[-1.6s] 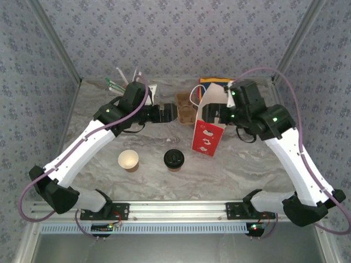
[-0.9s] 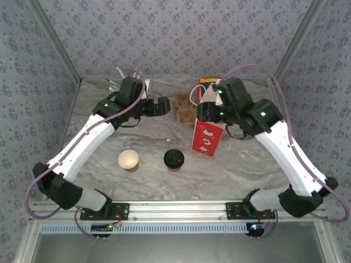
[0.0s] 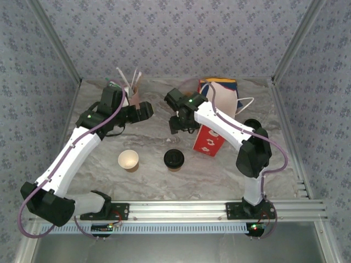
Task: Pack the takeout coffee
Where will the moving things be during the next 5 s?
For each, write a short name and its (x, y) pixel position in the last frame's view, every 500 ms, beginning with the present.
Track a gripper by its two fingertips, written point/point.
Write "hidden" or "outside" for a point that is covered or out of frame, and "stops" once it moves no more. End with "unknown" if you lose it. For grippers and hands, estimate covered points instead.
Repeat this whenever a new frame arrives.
brown pulp cup carrier: (186, 108) (187, 109) (187, 109) (187, 109) (187, 109) (187, 109) (181, 108) (173, 110) (168, 112) (165, 113) (165, 113)
red and white paper bag: (216, 119) (219, 120) (222, 122) stops
robot's left gripper: (131, 116)/(150, 110) (132, 119)/(151, 113) (126, 120)/(144, 113) (125, 124)/(144, 117) (127, 126)/(145, 119) (127, 126)/(145, 119) (127, 126)/(145, 119) (130, 126)/(148, 120) (134, 120)/(149, 115) (138, 123)/(151, 119) (144, 121)/(153, 118)
robot's right gripper: (176, 130)/(190, 127) (188, 134)/(202, 131) (167, 128)/(177, 125) (180, 115)/(187, 115) (189, 113)/(196, 113) (192, 116)/(199, 116) (186, 118)/(190, 118) (172, 122)/(177, 121) (171, 124)/(176, 123) (170, 124)/(176, 123) (166, 118)/(174, 118)

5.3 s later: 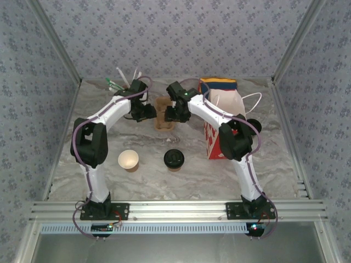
robot's left gripper: (146, 119)/(154, 117) (150, 123)/(156, 122) (152, 123)/(156, 122) (152, 124)/(155, 123) (152, 123)/(154, 123) (151, 125)/(153, 124) (151, 125)/(153, 124) (151, 125)/(153, 125) (151, 125)/(153, 124) (152, 124)/(153, 123) (151, 121)/(152, 121)
robot's right gripper: (168, 121)/(176, 121) (169, 119)/(175, 121) (169, 119)/(174, 121) (169, 122)/(174, 124) (168, 123)/(173, 125) stops

